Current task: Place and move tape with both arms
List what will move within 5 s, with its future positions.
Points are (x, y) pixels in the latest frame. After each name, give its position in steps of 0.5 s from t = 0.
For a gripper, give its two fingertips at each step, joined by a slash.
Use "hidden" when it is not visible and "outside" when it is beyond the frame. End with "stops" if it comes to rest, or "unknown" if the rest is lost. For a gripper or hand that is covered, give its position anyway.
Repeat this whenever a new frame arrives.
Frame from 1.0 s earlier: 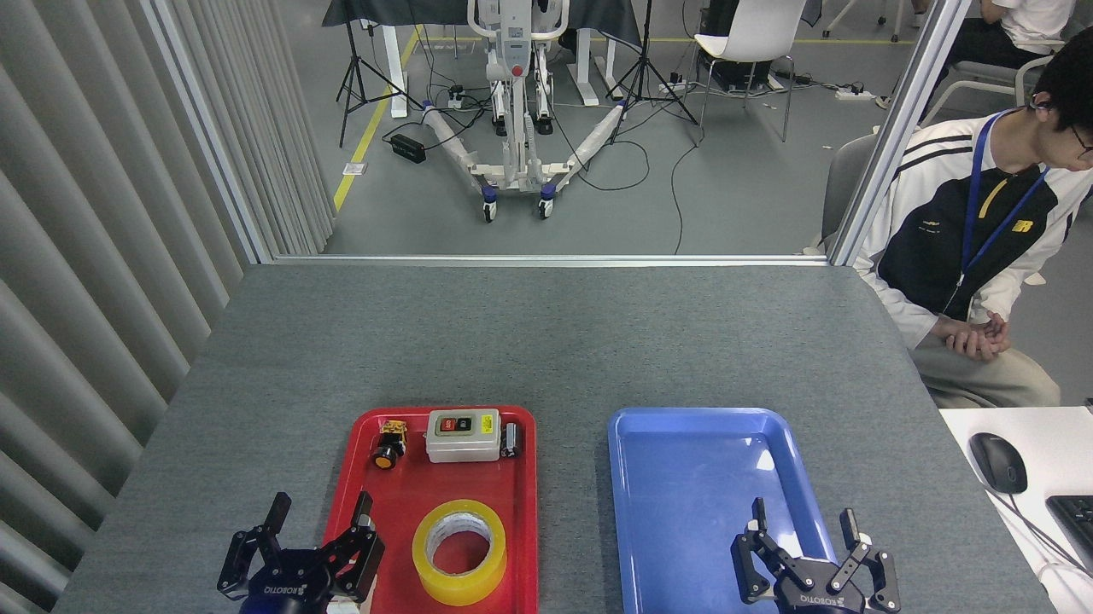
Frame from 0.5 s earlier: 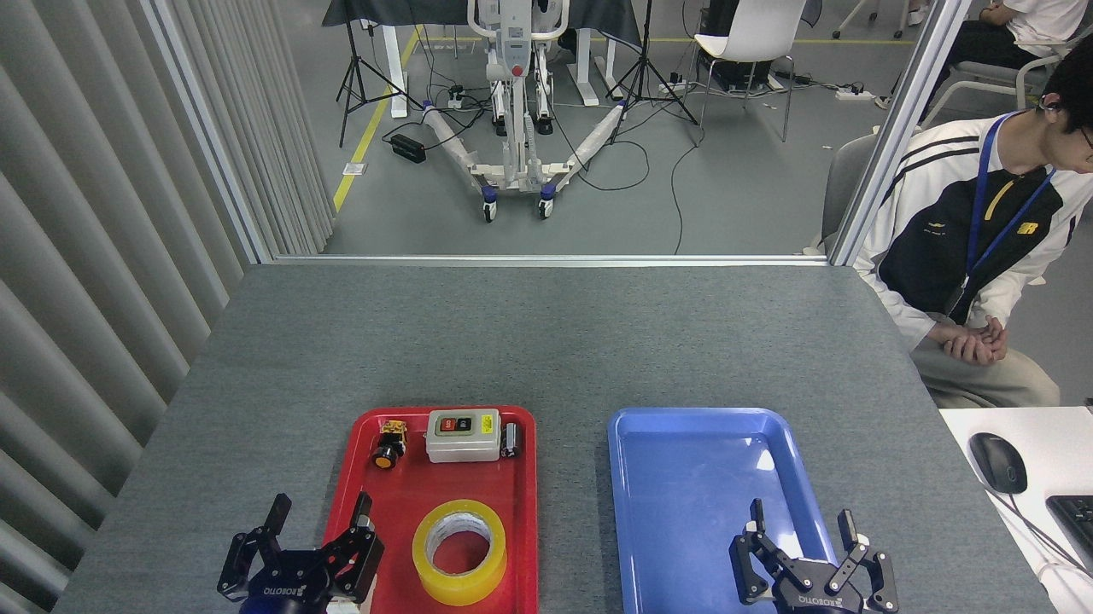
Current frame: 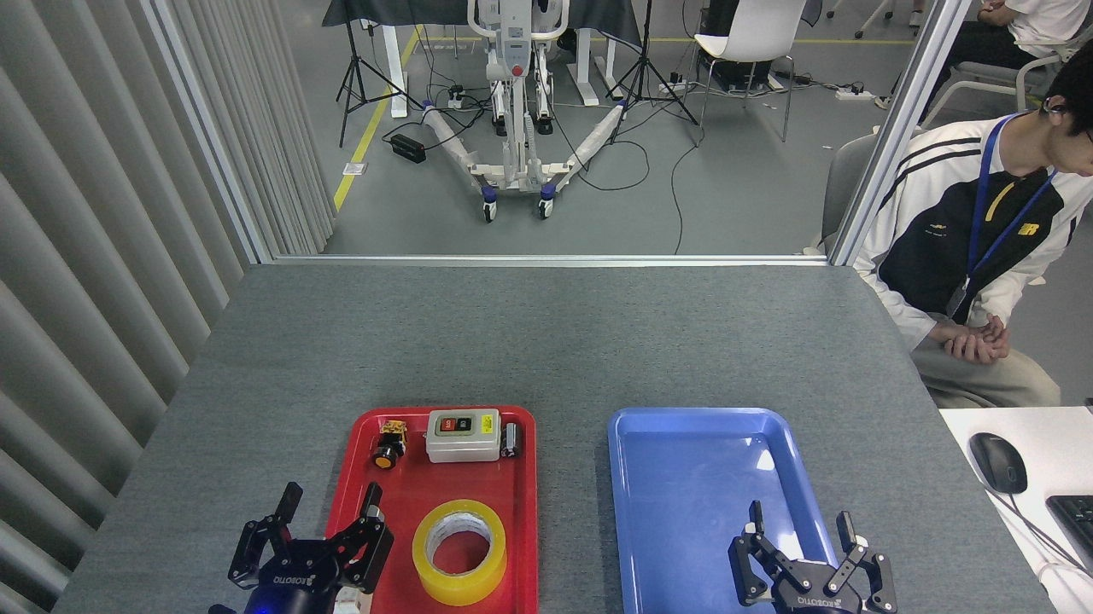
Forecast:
yellow tape roll: (459, 553) (459, 553) (459, 553) (459, 553) (459, 553) (463, 547) (475, 531) (561, 496) (592, 513) (609, 532) (621, 547)
robot's left gripper: (303, 479)/(377, 481) (295, 490)/(369, 493) (291, 492)/(365, 493) (341, 473)/(411, 483) (411, 493)/(469, 514) (422, 519)/(452, 531) (453, 515)/(453, 515) (547, 467)/(547, 467) (578, 481)/(578, 481) (595, 505)/(595, 505) (585, 503)/(612, 538)
robot's right gripper: (837, 512)/(756, 504) (835, 509)/(755, 501) (834, 509)/(753, 501) (833, 509)/(752, 501) (831, 509)/(751, 501) (831, 510)/(751, 502) (832, 509)/(751, 502) (805, 511)/(727, 522) (727, 528)/(667, 585) (652, 552)/outside (606, 593)/(603, 596)

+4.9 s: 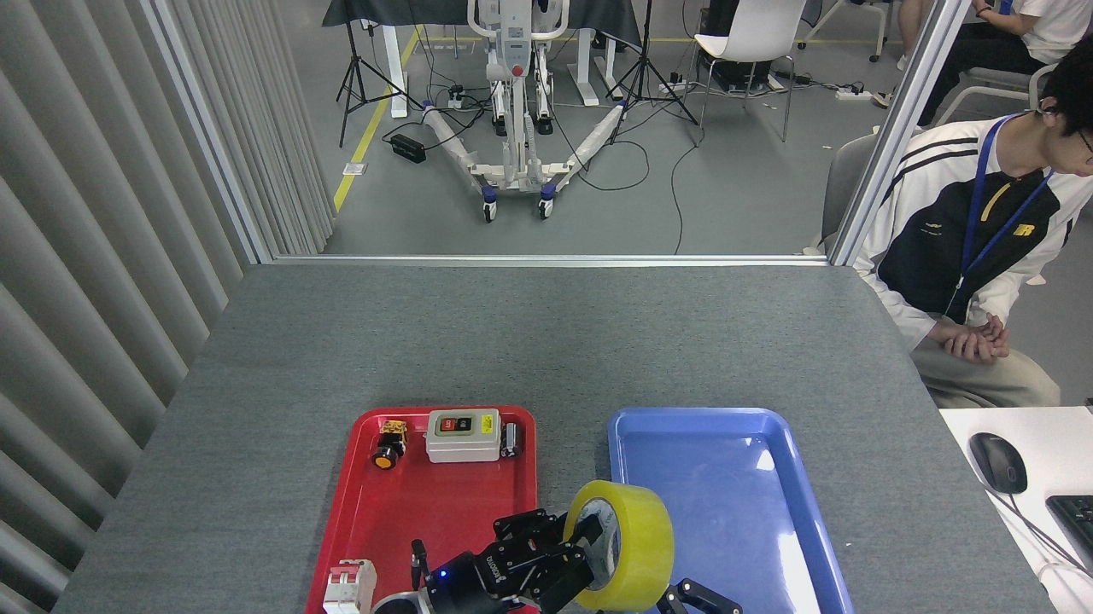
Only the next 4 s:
yellow tape roll: (618, 544) (634, 561) (731, 523) (778, 505) (754, 509) stops
robot's left gripper: (601, 511)/(607, 519) (545, 467)/(574, 503) (373, 440)/(430, 452) (321, 478)/(395, 487) stops
robot's right gripper: (610, 586)/(603, 595) (603, 599)/(603, 599) (718, 525)/(718, 525) (771, 526)/(736, 540) (778, 502)/(711, 517) (844, 450)/(766, 457) (844, 468)/(766, 472) (844, 486)/(766, 488) (841, 489)/(762, 491)

